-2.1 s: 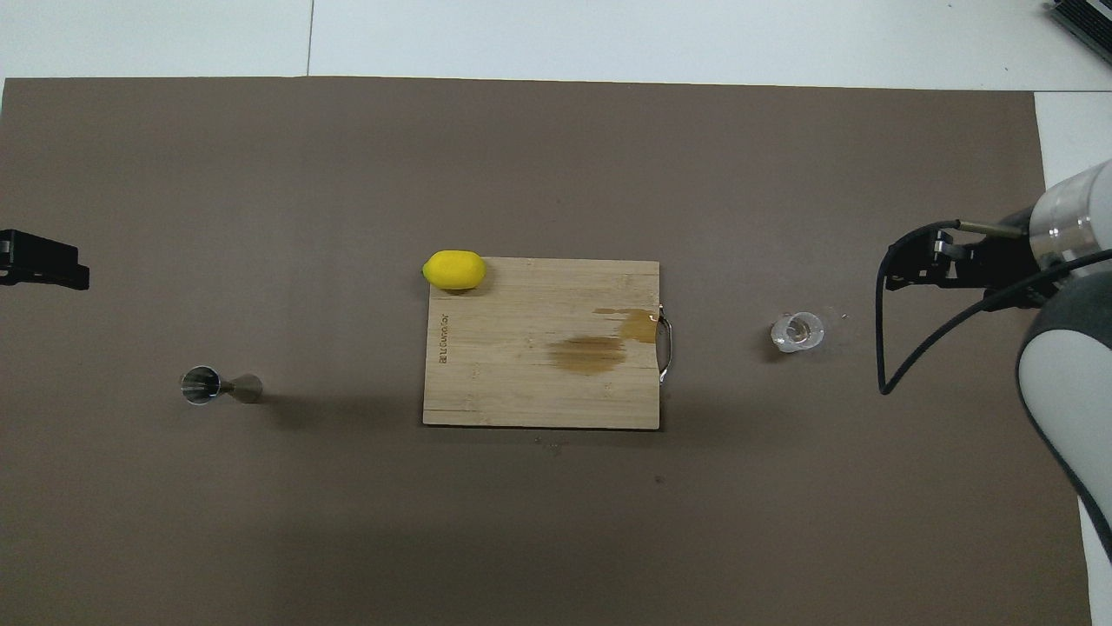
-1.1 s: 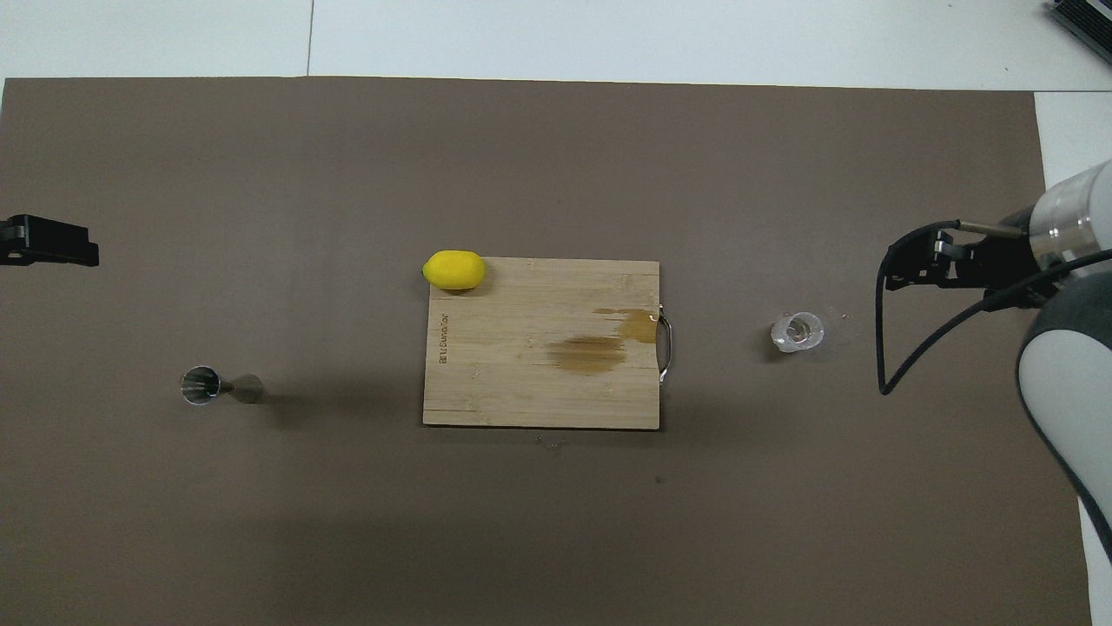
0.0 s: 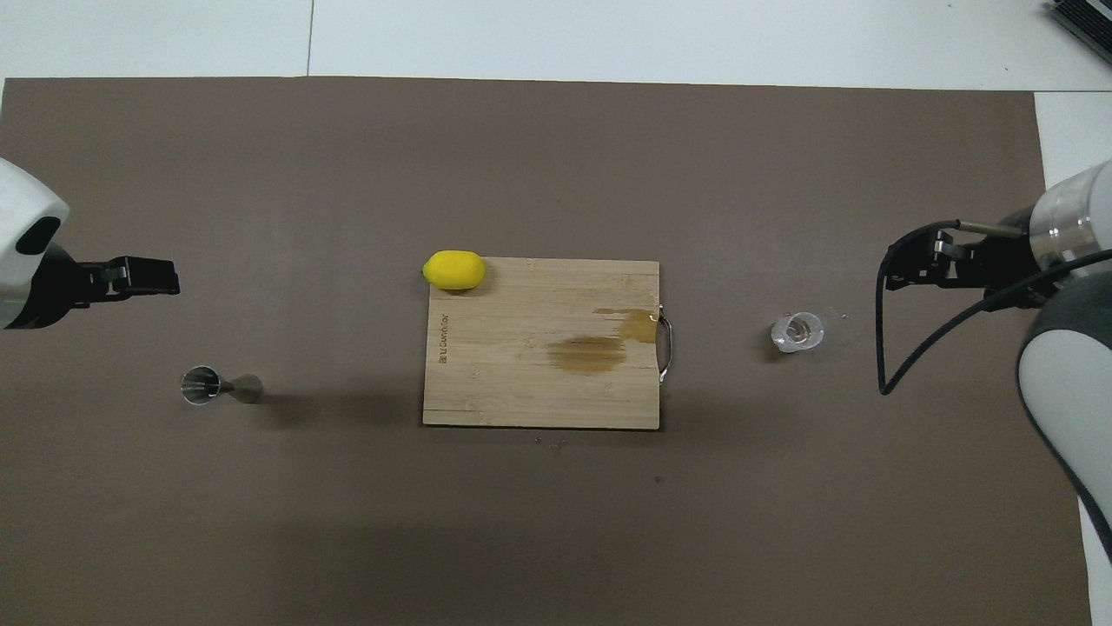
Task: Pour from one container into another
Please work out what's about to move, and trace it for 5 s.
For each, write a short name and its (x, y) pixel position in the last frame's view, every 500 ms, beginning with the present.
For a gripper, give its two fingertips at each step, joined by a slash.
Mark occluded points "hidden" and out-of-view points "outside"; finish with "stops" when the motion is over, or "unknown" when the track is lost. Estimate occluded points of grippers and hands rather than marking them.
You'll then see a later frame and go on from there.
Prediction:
robot's left gripper: (171, 283)/(85, 296) (202, 303)/(117, 312) (131, 301)/(51, 316) (86, 310)/(33, 310) (74, 355)/(62, 334) (95, 397)/(108, 349) (129, 417)/(145, 358) (148, 431)/(160, 363) (183, 423)/(192, 355) (201, 418)/(210, 353) (204, 414)/(211, 357)

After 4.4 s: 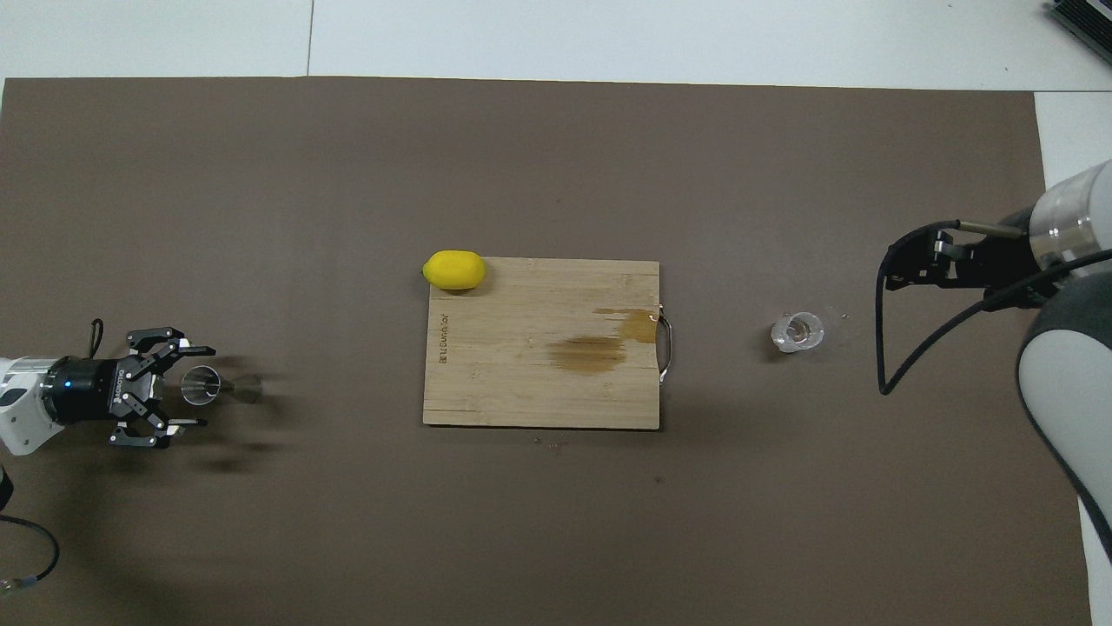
metal jigger: (219, 386) (219, 386) (219, 386) (217, 385) (243, 371) (322, 345) (445, 316) (541, 317) (584, 337) (590, 342) (591, 343)
robot's left gripper: (200, 419)/(209, 352) (203, 415)/(211, 356) (208, 408)/(214, 363) (210, 404)/(215, 367) (231, 393)/(238, 356) (317, 360)/(325, 323) (454, 329)/(455, 293) (575, 331)/(569, 297) (604, 355)/(595, 319) stops
robot's right gripper: (984, 299)/(893, 280) (984, 299)/(893, 280) (984, 299)/(893, 280) (984, 299)/(893, 280) (984, 299)/(893, 280) (978, 298)/(887, 282) (979, 298)/(887, 286) (978, 292)/(887, 283) (959, 301)/(882, 263) (910, 305)/(869, 243) (852, 323)/(842, 260)

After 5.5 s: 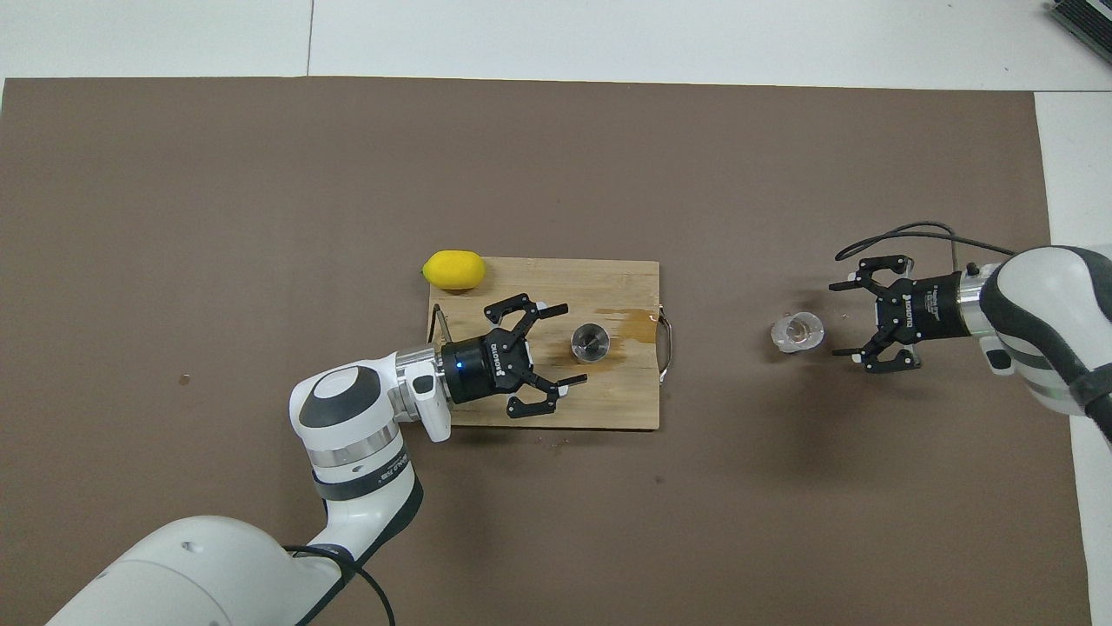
small clear glass: (798, 332) (798, 332) (796, 330) (777, 319) (748, 305) (705, 298) (662, 293) (628, 314) (616, 325) (608, 327) hidden
robot's left gripper: (586, 371)/(568, 307) (483, 378)/(475, 311) (346, 421)/(354, 353) (206, 428)/(227, 358) (95, 420)/(119, 346) (64, 424)/(69, 353) (122, 404)/(76, 360) (127, 382)/(50, 350) (117, 346)/(35, 318) (76, 354)/outside (78, 335)/outside
robot's right gripper: (835, 349)/(831, 290) (809, 359)/(808, 303) (794, 351)/(793, 309) (783, 338)/(784, 306) (735, 318)/(736, 284) (695, 314)/(696, 279) (659, 316)/(659, 280) (640, 333)/(635, 296) (636, 334)/(627, 297) (628, 336)/(613, 301) (635, 330)/(618, 296)

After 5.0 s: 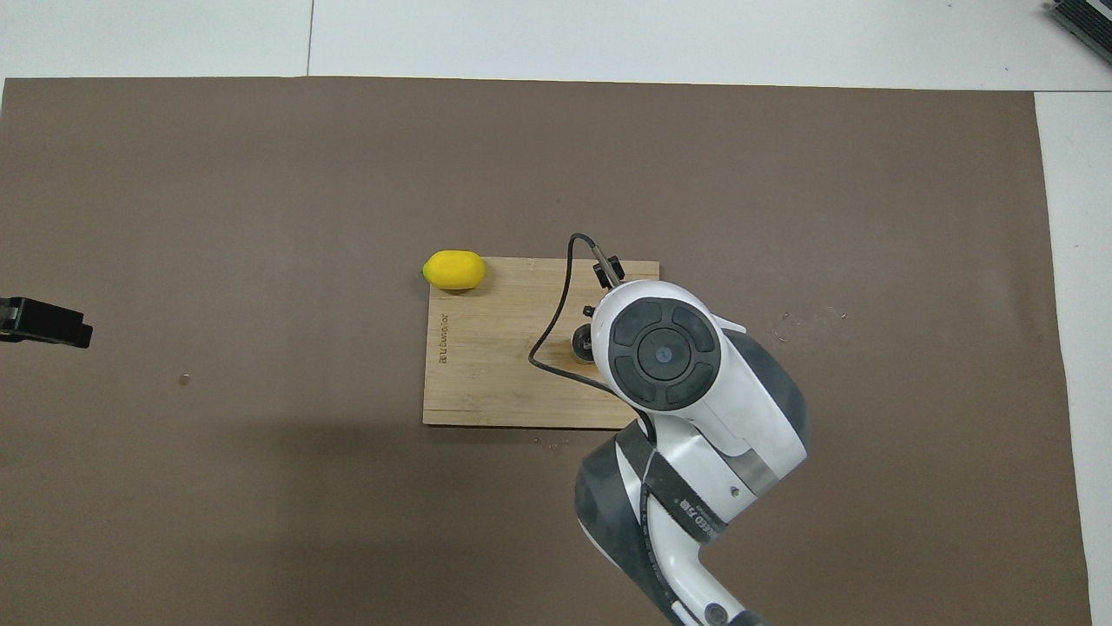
small clear glass: hidden hidden (605, 329) (610, 326) (621, 322) (683, 308) (768, 290) (792, 308) (794, 323) stops
robot's left gripper: (78, 336)/outside (82, 291)/outside (99, 280)/(6, 289) (97, 286)/(3, 296) (96, 285)/(2, 295) (96, 285)/(2, 295) (110, 285)/(16, 294) stops
robot's right gripper: (635, 330)/(618, 296) (632, 330)/(614, 296) (629, 335)/(615, 299) (631, 336)/(622, 299) (641, 332)/(636, 294) (719, 308)/(722, 273) (768, 307)/(772, 275) (791, 326)/(793, 295) (788, 343)/(789, 306) (812, 353)/(813, 293) (868, 360)/(853, 298)

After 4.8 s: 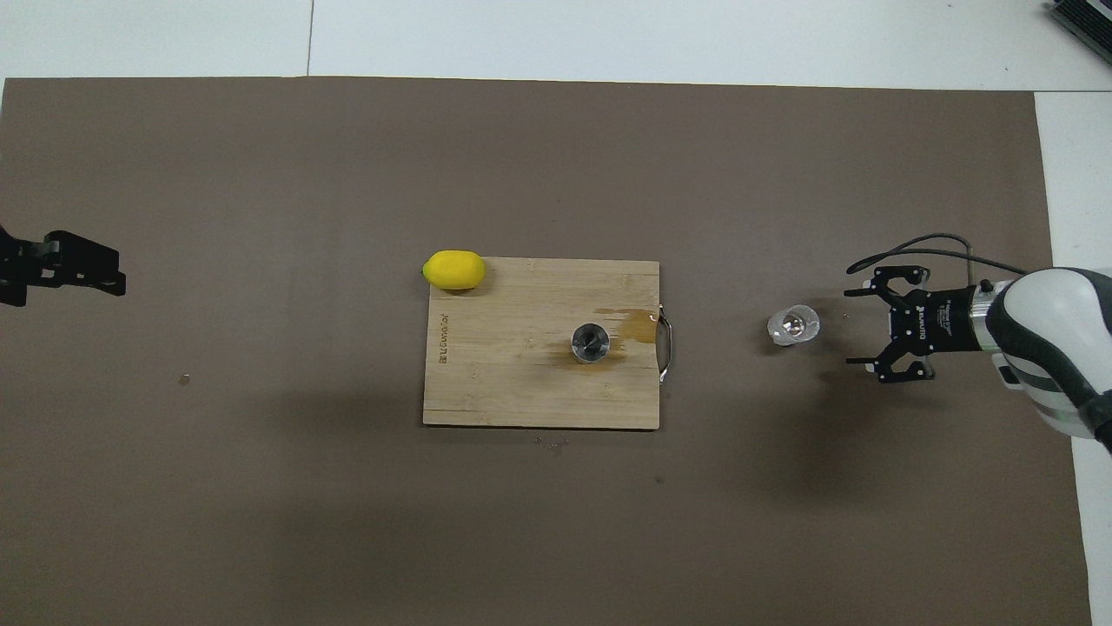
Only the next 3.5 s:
robot's left gripper: (114, 283)/(20, 294) (114, 283)/(20, 294) (113, 283)/(19, 294) (113, 282)/(19, 294) (113, 282)/(19, 294) (114, 282)/(20, 294) (137, 279)/(45, 294) (140, 278)/(49, 294)
robot's right gripper: (854, 358)/(849, 297) (862, 354)/(825, 299) (862, 332)/(793, 305) (963, 287)/(874, 266) (1012, 291)/(917, 274) (997, 293)/(905, 277) (999, 300)/(908, 285) (998, 300)/(907, 287)

